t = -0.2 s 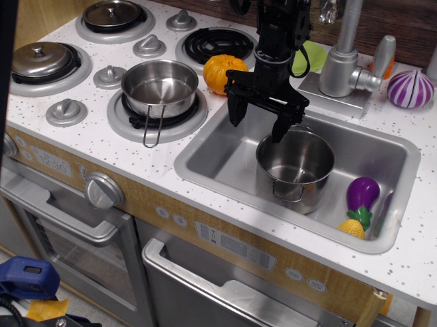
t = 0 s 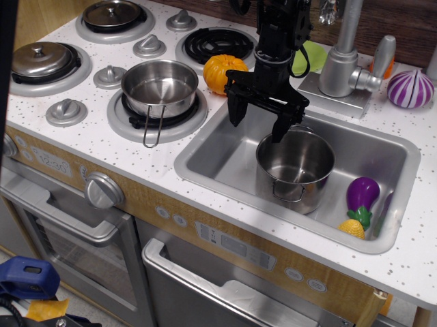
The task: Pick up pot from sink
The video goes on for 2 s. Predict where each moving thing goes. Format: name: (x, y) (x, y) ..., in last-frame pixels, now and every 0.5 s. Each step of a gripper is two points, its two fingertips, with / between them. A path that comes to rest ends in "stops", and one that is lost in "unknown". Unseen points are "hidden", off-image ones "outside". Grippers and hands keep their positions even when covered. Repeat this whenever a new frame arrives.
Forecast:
black robot gripper: (235, 126)/(276, 142) (233, 143)/(273, 157) (236, 156)/(267, 167) (245, 165)/(259, 169) (247, 168)/(257, 170)

